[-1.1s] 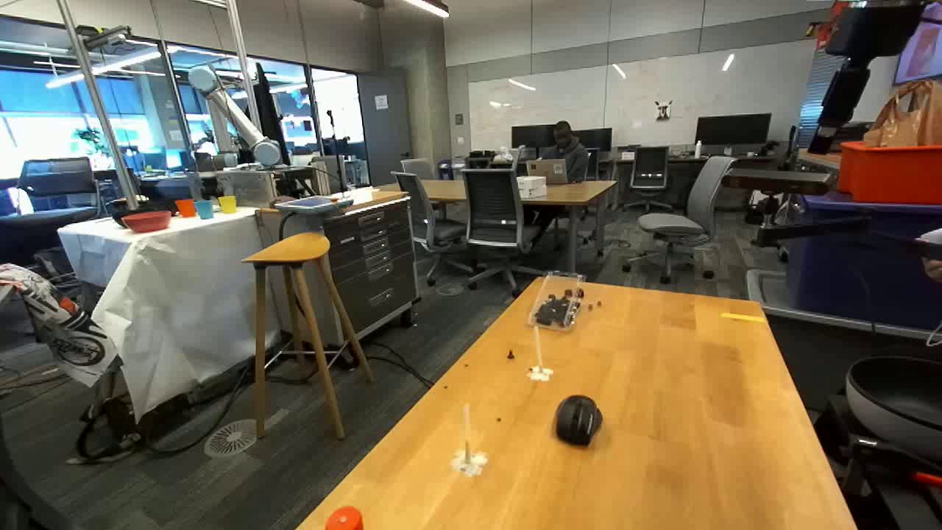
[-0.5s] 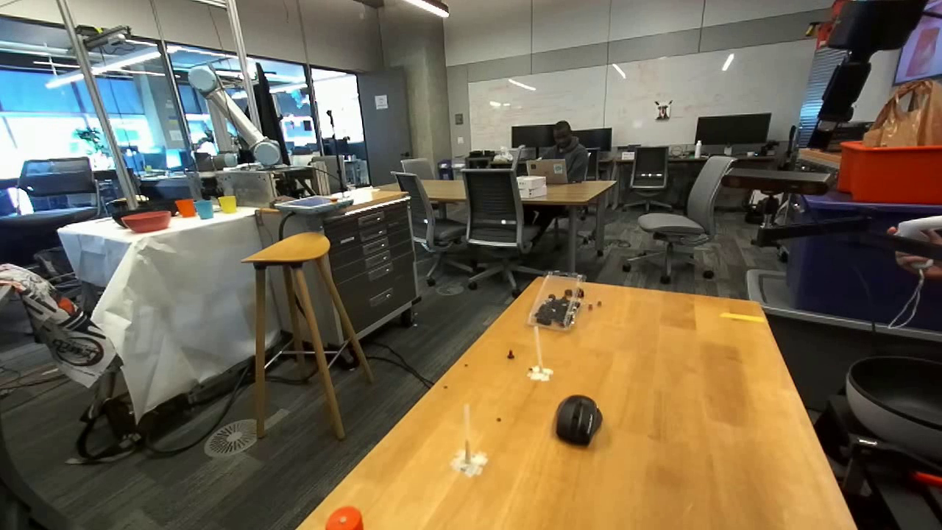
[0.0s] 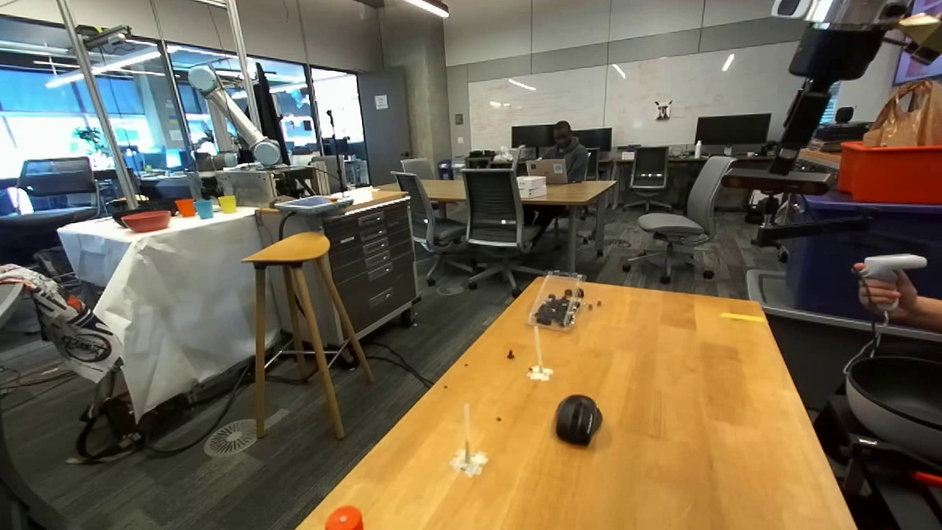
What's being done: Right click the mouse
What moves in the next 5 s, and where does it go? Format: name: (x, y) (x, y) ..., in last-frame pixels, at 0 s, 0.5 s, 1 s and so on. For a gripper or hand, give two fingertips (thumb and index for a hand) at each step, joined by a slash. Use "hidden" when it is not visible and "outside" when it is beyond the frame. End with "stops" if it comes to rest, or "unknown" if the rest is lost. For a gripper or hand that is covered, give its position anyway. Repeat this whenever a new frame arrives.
human hand: (874, 266)/(855, 268) (881, 289)/(862, 293) (881, 298)/(861, 301) (855, 318)/(835, 320) (838, 333)/(819, 335) (827, 348)/(806, 351) (825, 351)/(804, 353) (822, 360)/(803, 361) stops
gripper: (783, 155)/(778, 174) (720, 250)/(723, 284) (722, 262)/(725, 296) (707, 305)/(708, 340) (662, 336)/(660, 374) (621, 376)/(618, 403) (582, 392)/(582, 393) (548, 398)/(548, 399) (553, 419)/(553, 420) (557, 420)/(557, 421) (562, 417)/(562, 418)

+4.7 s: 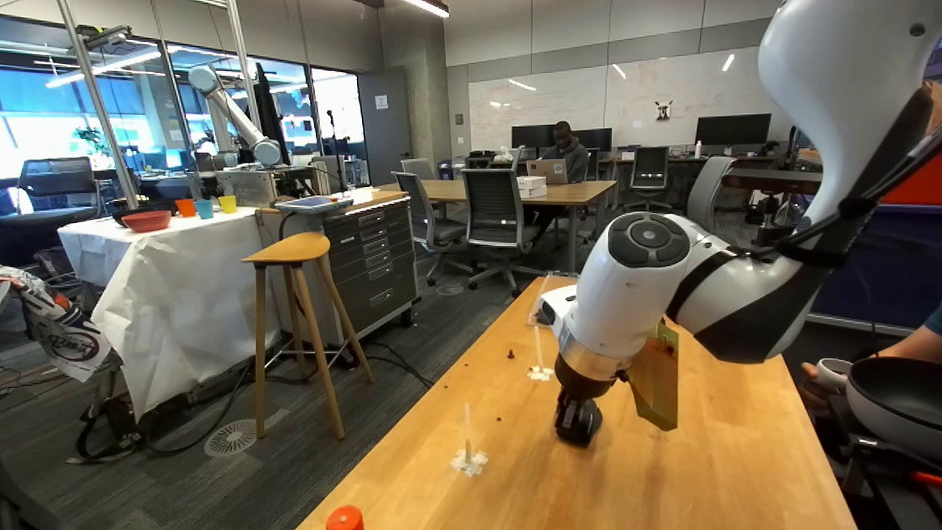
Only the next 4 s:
human hand: (823, 365)/(802, 367) (825, 366)/(805, 368) (842, 346)/(822, 347) (856, 314)/(835, 315) (869, 292)/(848, 294) (881, 270)/(861, 273) (888, 260)/(867, 263) (891, 256)/(871, 259) (905, 250)/(886, 253)
gripper: (560, 418)/(560, 419) (562, 417)/(562, 417) (562, 418)/(562, 418) (549, 406)/(549, 406) (583, 397)/(583, 397) (631, 359)/(631, 359) (681, 319)/(682, 321) (692, 284)/(709, 304) (726, 249)/(760, 273)

